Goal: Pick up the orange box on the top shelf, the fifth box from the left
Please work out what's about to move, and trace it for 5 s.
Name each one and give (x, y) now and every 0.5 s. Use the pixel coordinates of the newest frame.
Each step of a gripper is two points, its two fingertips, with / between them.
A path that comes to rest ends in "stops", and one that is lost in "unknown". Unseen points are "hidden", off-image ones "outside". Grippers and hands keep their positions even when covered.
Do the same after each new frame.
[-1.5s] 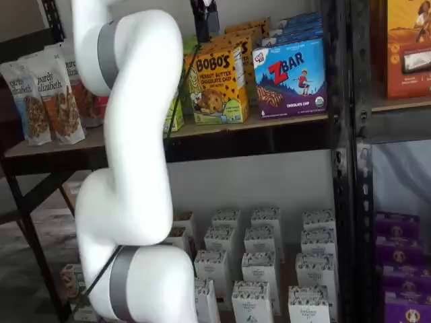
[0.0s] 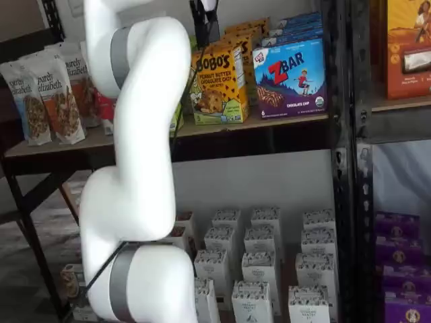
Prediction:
gripper: (203, 44)/(213, 40) (206, 46)/(215, 42) (209, 50)/(219, 46) (208, 53)/(218, 50) (204, 57)/(214, 53) (201, 60)/(211, 53) (202, 66)/(211, 57) (207, 71)/(216, 60) (209, 72)/(218, 61) (211, 72)/(219, 63) (212, 73)/(218, 66)

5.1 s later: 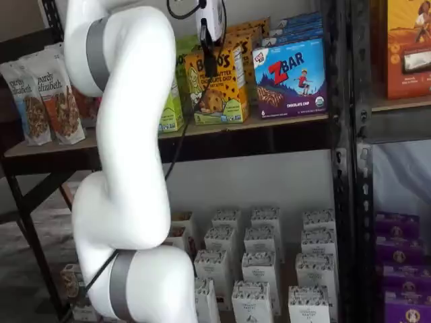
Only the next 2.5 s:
orange Bobo's peanut butter chocolate chip box: (218, 85) (217, 86) (217, 86) (216, 86) (211, 81) (200, 73)
gripper: (212, 73)/(218, 67) (214, 73)/(218, 68) (214, 74)/(218, 69) (213, 73)/(218, 69) (211, 70)/(214, 67) (198, 60)/(202, 57)

